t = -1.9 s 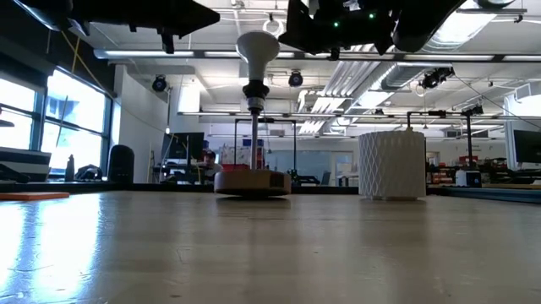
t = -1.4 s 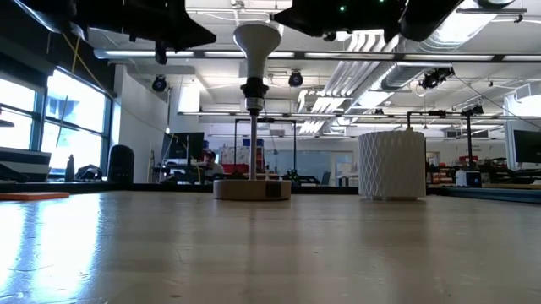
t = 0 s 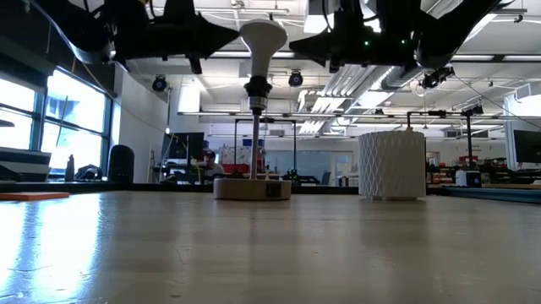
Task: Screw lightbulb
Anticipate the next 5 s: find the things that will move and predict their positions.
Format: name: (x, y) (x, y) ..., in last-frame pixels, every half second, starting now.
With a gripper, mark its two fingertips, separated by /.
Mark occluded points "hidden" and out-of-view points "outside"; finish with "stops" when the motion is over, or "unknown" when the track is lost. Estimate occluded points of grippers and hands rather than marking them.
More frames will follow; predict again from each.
white light bulb: (262, 46) (258, 47) (256, 47) (258, 46) (239, 51) (225, 54) (225, 54) (225, 54) (227, 53) (232, 52) (222, 55)
lamp stand with round wooden base: (254, 152) (253, 152) (253, 152) (253, 152) (234, 152) (221, 152) stops
robot's left gripper: (238, 37)/(238, 37) (231, 43)/(231, 43) (227, 62)/(227, 62) (226, 55)/(226, 55) (243, 16)/(243, 16) (228, 10)/(228, 10) (202, 44)/(202, 44) (214, 30)/(214, 30) (199, 37)/(199, 37) (220, 23)/(220, 23) (195, 40)/(195, 40)
robot's right gripper: (288, 48)/(288, 48) (288, 52)/(288, 52) (291, 53)/(291, 53) (293, 18)/(293, 18) (286, 45)/(286, 45) (281, 29)/(281, 29) (254, 28)/(254, 28) (251, 34)/(251, 34) (250, 37)/(250, 37) (256, 57)/(256, 57) (252, 44)/(252, 44)

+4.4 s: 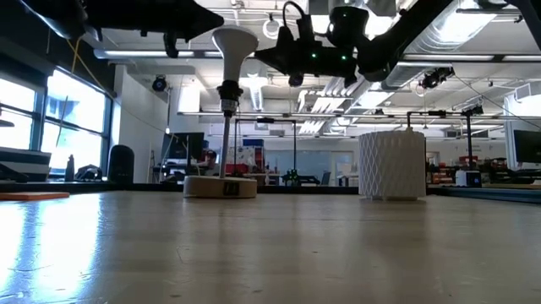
white light bulb: (234, 51) (222, 55) (222, 55) (222, 56) (223, 56) (224, 56) (223, 55) (221, 54) (214, 57) (207, 58) (203, 58)
lamp stand with round wooden base: (223, 151) (219, 153) (219, 153) (218, 153) (218, 153) (218, 153) (214, 152) (207, 151) (204, 152) (200, 153) (198, 154)
robot's left gripper: (224, 23)/(224, 23) (194, 39)/(194, 39) (211, 34)/(211, 34) (199, 45)/(199, 45) (207, 52)/(207, 52) (199, 50)/(199, 50) (206, 38)/(206, 38) (205, 35)/(205, 35) (192, 45)/(192, 45) (200, 38)/(200, 38) (183, 45)/(183, 45)

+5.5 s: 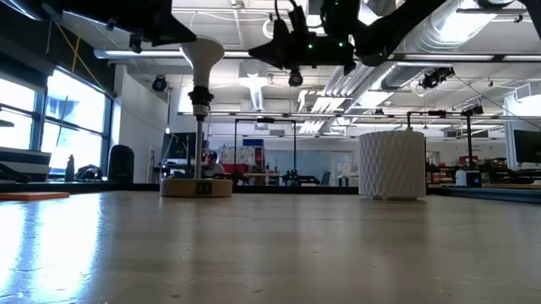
white light bulb: (202, 58) (202, 58) (204, 58) (205, 58) (205, 58) (204, 58) (204, 58) (204, 58) (207, 59) (211, 62) (214, 63)
robot's left gripper: (194, 39)/(194, 39) (177, 47)/(177, 47) (183, 41)/(183, 41) (172, 42)/(172, 42) (188, 37)/(188, 37) (172, 37)/(172, 37) (182, 36)/(182, 36) (188, 30)/(188, 30) (188, 43)/(188, 43) (190, 38)/(190, 38) (189, 42)/(189, 42)
robot's right gripper: (248, 52)/(248, 52) (245, 30)/(245, 30) (223, 43)/(223, 43) (231, 52)/(231, 52) (226, 46)/(226, 46) (236, 46)/(236, 46) (227, 47)/(227, 47) (239, 61)/(239, 61) (229, 45)/(229, 45) (236, 55)/(236, 55) (230, 43)/(230, 43)

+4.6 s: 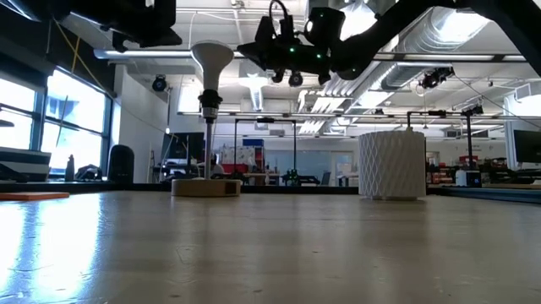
white light bulb: (212, 63) (214, 63) (218, 63) (222, 63) stops
lamp stand with round wooden base: (207, 155) (207, 155) (212, 155) (217, 155) stops
robot's left gripper: (183, 41)/(183, 41) (194, 46)/(194, 46) (193, 35)/(193, 35) (196, 50)/(196, 50) (202, 45)/(202, 45) (190, 56)/(190, 56) (198, 64)/(198, 64) (198, 55)/(198, 55) (199, 70)/(199, 70) (201, 65)/(201, 65) (194, 60)/(194, 60)
robot's right gripper: (237, 50)/(237, 50) (232, 47)/(232, 47) (245, 57)/(245, 57) (245, 54)/(245, 54) (245, 66)/(245, 66) (256, 59)/(256, 59) (244, 59)/(244, 59) (257, 75)/(257, 75) (238, 59)/(238, 59) (249, 78)/(249, 78) (244, 60)/(244, 60)

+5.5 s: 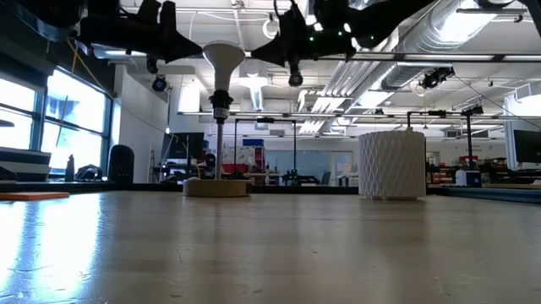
robot's left gripper: (201, 51)/(201, 51) (207, 45)/(207, 45) (191, 53)/(191, 53) (208, 37)/(208, 37) (197, 51)/(197, 51) (207, 35)/(207, 35) (208, 46)/(208, 46) (206, 44)/(206, 44) (215, 45)/(215, 45) (202, 39)/(202, 39) (213, 46)/(213, 46)
robot's right gripper: (252, 57)/(252, 57) (246, 60)/(246, 60) (251, 39)/(251, 39) (250, 60)/(250, 60) (246, 45)/(246, 45) (248, 59)/(248, 59) (246, 57)/(246, 57) (257, 64)/(257, 64) (250, 61)/(250, 61) (263, 66)/(263, 66) (250, 62)/(250, 62)

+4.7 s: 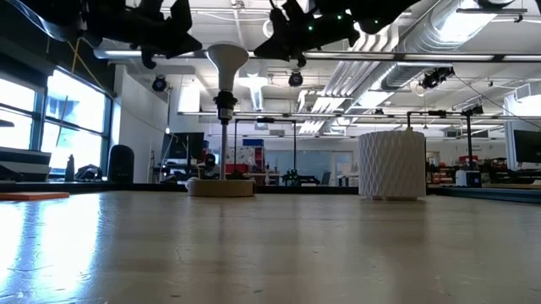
robot's left gripper: (201, 47)/(201, 47) (215, 41)/(215, 41) (199, 42)/(199, 42) (199, 49)/(199, 49) (199, 49)/(199, 49) (200, 51)/(200, 51) (200, 52)/(200, 52) (199, 52)/(200, 52) (200, 52)/(200, 52) (192, 57)/(192, 57) (203, 48)/(203, 48)
robot's right gripper: (257, 55)/(257, 55) (253, 67)/(253, 67) (255, 90)/(256, 90) (228, 77)/(235, 85) (215, 76)/(220, 82) (215, 69)/(218, 73) (216, 77)/(220, 83) (219, 80)/(224, 86) (226, 83)/(230, 88) (251, 89)/(256, 92) (262, 60)/(266, 65)

